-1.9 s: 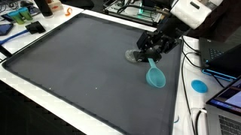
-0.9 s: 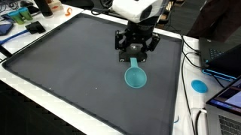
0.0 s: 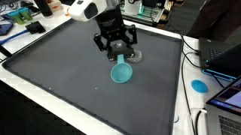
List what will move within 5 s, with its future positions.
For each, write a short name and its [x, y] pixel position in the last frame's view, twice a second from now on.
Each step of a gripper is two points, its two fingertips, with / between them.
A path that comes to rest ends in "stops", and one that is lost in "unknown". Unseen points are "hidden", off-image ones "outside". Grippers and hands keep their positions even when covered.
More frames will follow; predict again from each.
teal measuring scoop with black grip block: [121, 66] [122, 59] [124, 51] [127, 44] [128, 40] [128, 38] [130, 38] [132, 38] [134, 39] [133, 39] [132, 37]
gripper: [115, 55]/[127, 53] [115, 51]/[126, 47] [116, 46]/[127, 40] [118, 43]/[127, 36] [119, 40]/[128, 33] [120, 38]/[128, 32] [121, 38]/[129, 32] [123, 38]/[131, 32] [124, 39]/[132, 33] [122, 37]/[131, 32] [121, 34]/[130, 30]

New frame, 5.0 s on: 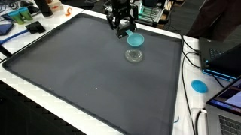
teal measuring scoop with black grip block: [132, 37] [133, 30] [133, 25] [134, 22] [136, 20] [135, 28] [135, 36] [134, 43] [134, 45] [134, 46] [132, 46]
gripper: [121, 34]/[130, 30] [120, 27]/[129, 23] [120, 16]/[130, 14] [120, 10]/[130, 8] [120, 14]/[129, 11] [121, 28]/[126, 23] [123, 37]/[127, 31] [121, 41]/[124, 35] [120, 43]/[124, 37] [119, 44]/[124, 38] [118, 42]/[123, 37]

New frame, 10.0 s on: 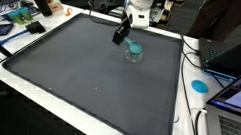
teal measuring scoop with black grip block: [130, 44] [134, 41] [143, 40] [150, 42] [155, 43] [159, 43] [164, 41] [168, 42] [169, 45] [169, 50] [165, 52]
gripper: [117, 40]/[122, 34] [119, 36]/[125, 31] [127, 36]/[134, 30] [134, 36]/[143, 33] [141, 35]/[150, 34] [143, 35]/[152, 34] [148, 30]/[158, 30] [154, 29]/[163, 30] [157, 31]/[166, 34] [157, 35]/[166, 38] [153, 37]/[162, 40]

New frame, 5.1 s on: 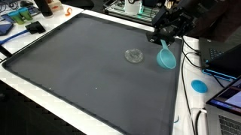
teal measuring scoop with black grip block: [165, 52] [162, 54] [158, 56] [153, 58] [146, 58] [139, 54] [132, 48] [126, 42] [121, 37] [122, 33] [123, 30]
gripper: [152, 37]/[162, 40] [151, 39]/[162, 42] [146, 41]/[159, 44] [142, 44]/[155, 46] [137, 46]/[151, 47] [132, 43]/[145, 44] [128, 38]/[141, 38] [123, 35]/[135, 34] [119, 32]/[130, 31] [118, 29]/[129, 27] [118, 26]/[129, 23]

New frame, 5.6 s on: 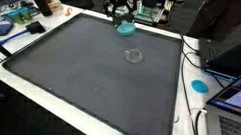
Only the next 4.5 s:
teal measuring scoop with black grip block: [125, 26] [130, 24] [137, 20] [147, 11] [158, 2] [162, 0] [155, 9] [146, 23] [140, 36] [138, 44]
gripper: [118, 24]/[128, 22] [118, 23]/[128, 20] [123, 17]/[133, 14] [129, 7]/[140, 4] outside outside outside [130, 20]/[139, 16] [127, 32]/[135, 27] [125, 37]/[133, 32]

